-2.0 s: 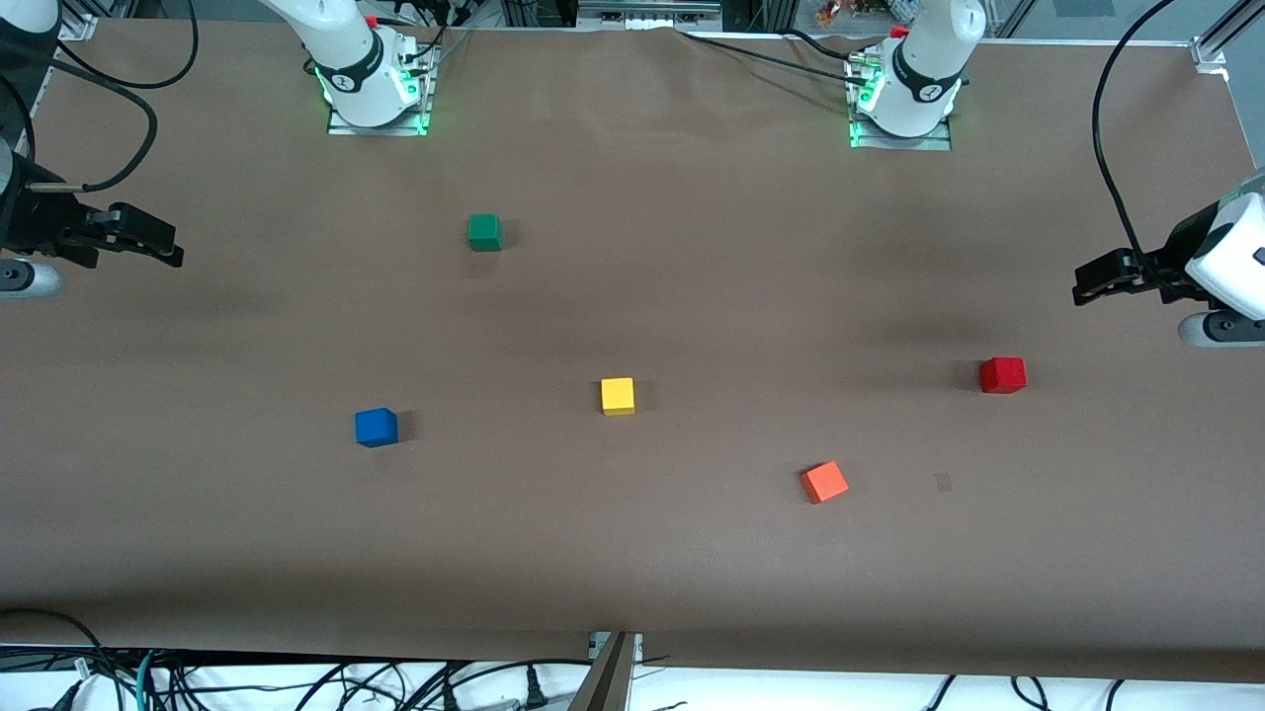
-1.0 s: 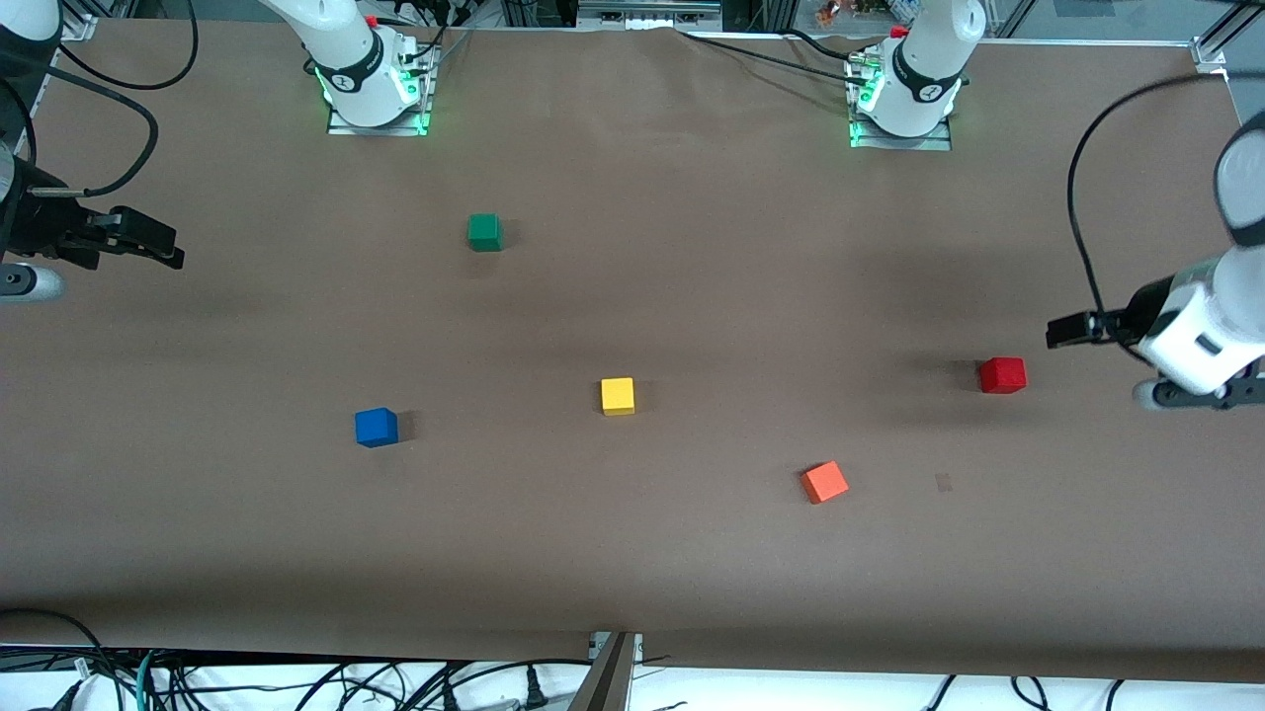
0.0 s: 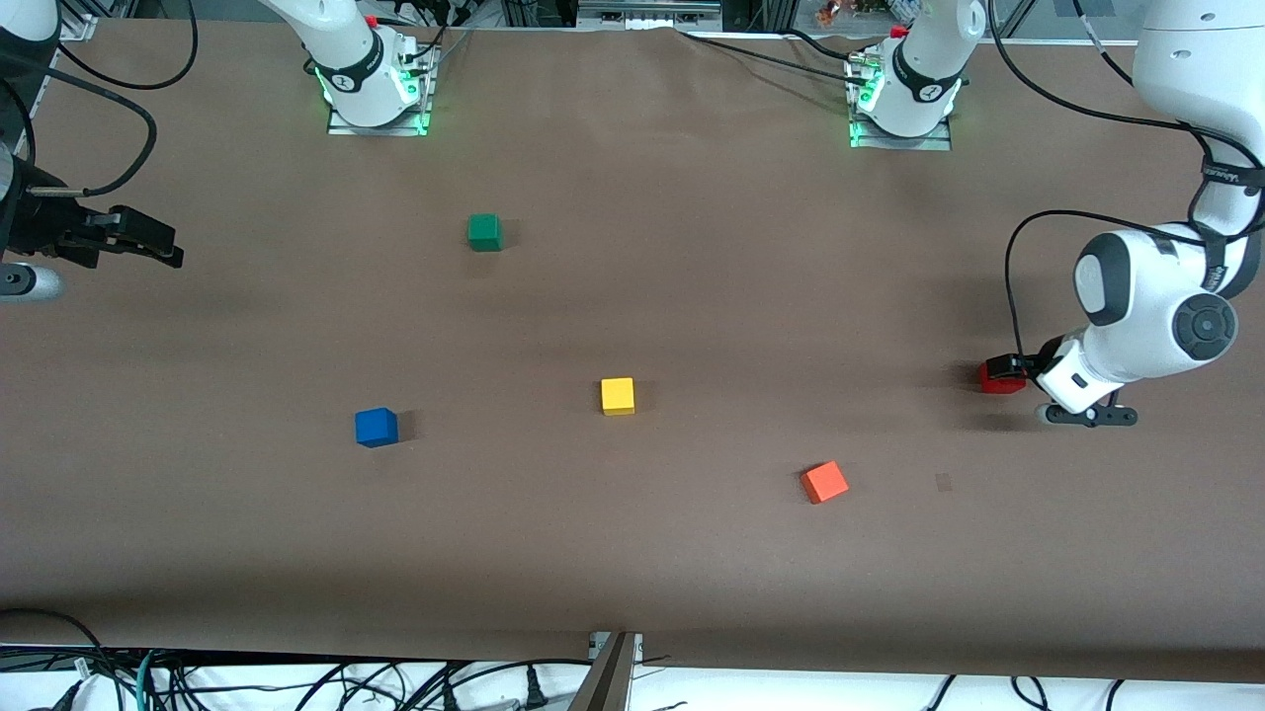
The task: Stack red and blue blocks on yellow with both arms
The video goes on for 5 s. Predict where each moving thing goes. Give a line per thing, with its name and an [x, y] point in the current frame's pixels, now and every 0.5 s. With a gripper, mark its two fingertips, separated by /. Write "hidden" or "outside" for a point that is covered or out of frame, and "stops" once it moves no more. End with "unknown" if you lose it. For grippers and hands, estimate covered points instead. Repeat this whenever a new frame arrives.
red block: [1002, 375] [1002, 375] [1003, 375] [972, 392] [866, 397] [723, 386] [646, 381] [635, 383] [627, 382] [620, 380] [616, 380]
robot's left gripper: [990, 374]/[1042, 376] [979, 367]/[1028, 371] [990, 368]/[1019, 370] [978, 381]/[1008, 384] [812, 385]/[847, 386] [667, 371]/[701, 371] [623, 377]/[656, 378] [613, 380]/[646, 379] [609, 377]/[641, 377] [601, 371]/[633, 370] [595, 373]/[627, 372]
robot's right gripper: [99, 260]/[176, 260] [99, 260]/[176, 260] [99, 260]/[176, 260] [99, 260]/[176, 260] [99, 260]/[176, 260] [96, 263]/[174, 263] [101, 271]/[180, 269] [117, 292]/[193, 289] [130, 304]/[203, 303] stops

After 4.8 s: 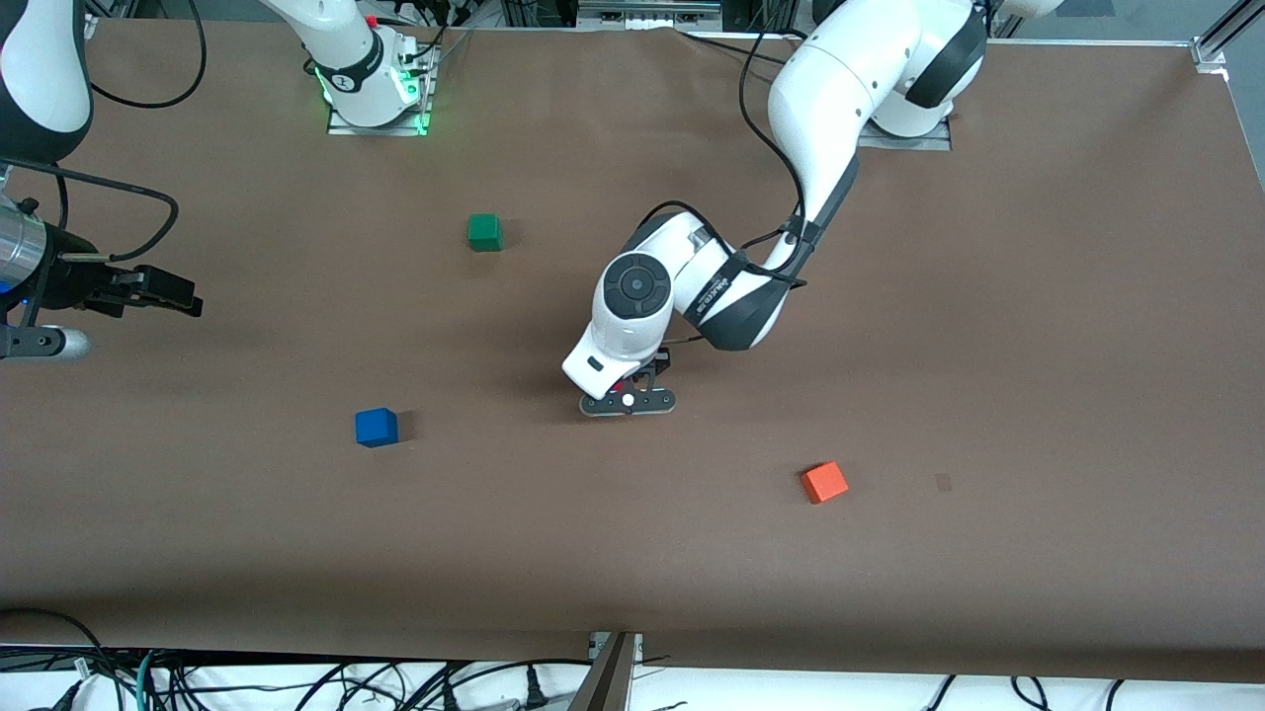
blue block: [376, 427] [376, 427] [376, 427] [376, 427] [376, 427] [376, 427] [376, 427] [378, 427] [379, 427] [383, 425] [435, 406]
robot's left gripper: [599, 374]/[631, 373] [595, 374]/[627, 372] [592, 376]/[635, 374] [599, 382]/[654, 377] [708, 413]/[769, 404] [886, 448]/[950, 437] [1012, 422]/[1085, 411] [1079, 363]/[1155, 350] [1054, 334]/[1128, 325] [1035, 288]/[1107, 279] [1035, 286]/[1107, 282]
robot's right gripper: [124, 309]/[196, 309] [162, 324]/[229, 323] [219, 374]/[279, 373] [292, 424]/[347, 422] [329, 439]/[382, 434] [343, 440]/[395, 436] [348, 437]/[399, 433] [353, 432]/[400, 429] [364, 430]/[393, 428] [365, 433]/[394, 431] [395, 418]/[428, 416]

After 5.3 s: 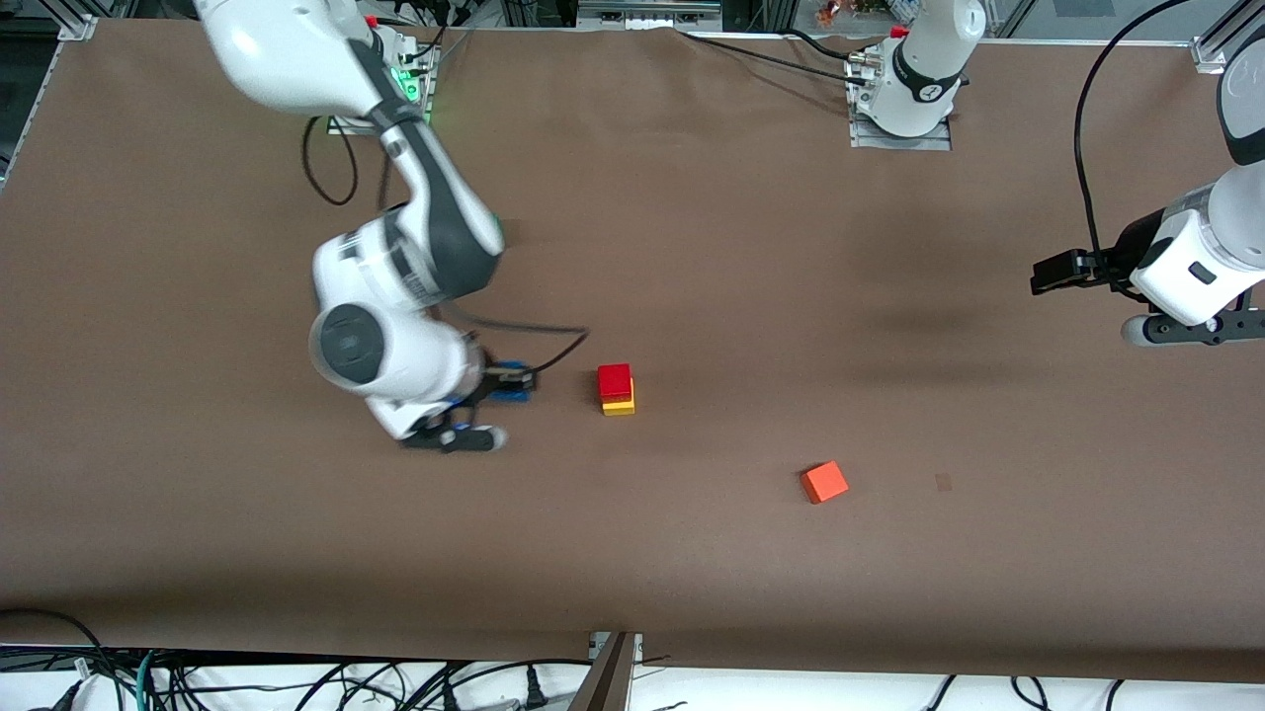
blue block: [508, 381] [585, 345] [602, 348] [613, 358] stops
robot's right gripper: [490, 384]/[523, 385] [575, 333]/[609, 332] [584, 356]/[618, 353] [595, 365]/[628, 362] [597, 370]/[630, 366] [580, 374]/[637, 367] [543, 386]/[604, 382] [427, 392]/[492, 397] [335, 367]/[400, 376] [259, 315]/[323, 321] [225, 285]/[291, 291]

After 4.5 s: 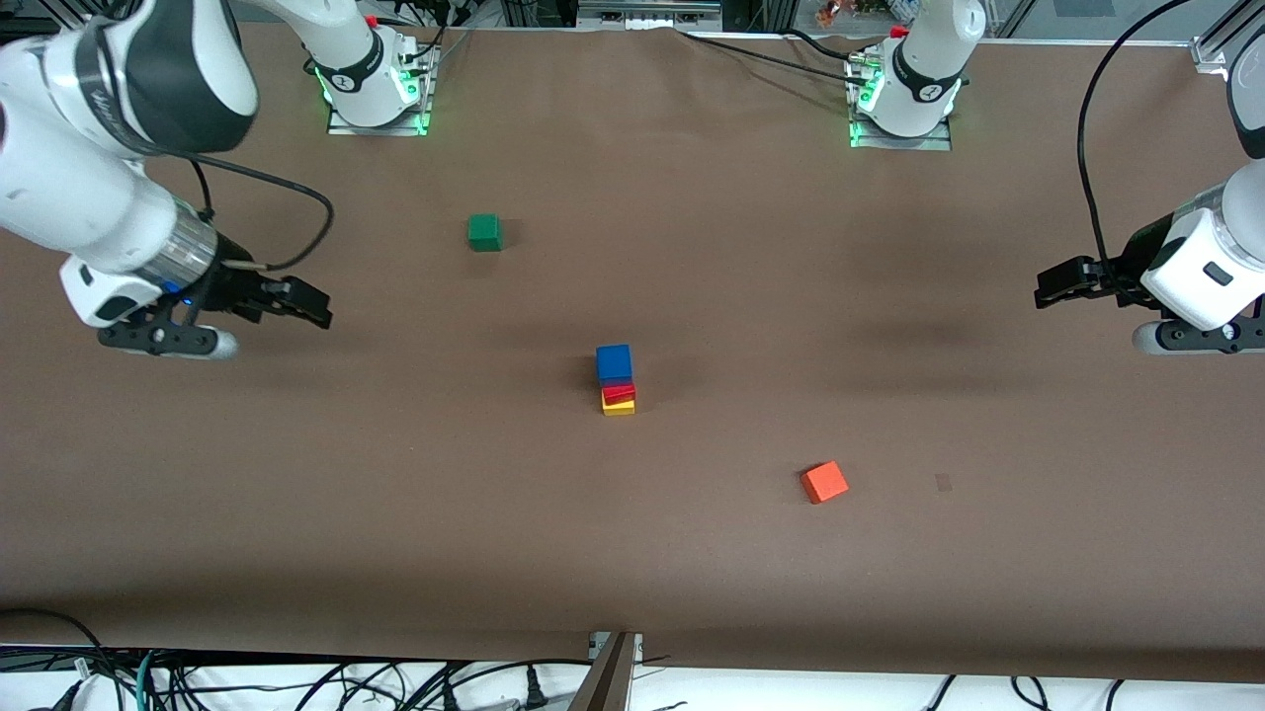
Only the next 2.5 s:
robot's right gripper: [259, 316]/[323, 321] [226, 285]/[291, 291] [197, 281]/[263, 288] [170, 253]/[238, 260] [150, 252]/[222, 259] [144, 263]/[218, 268]

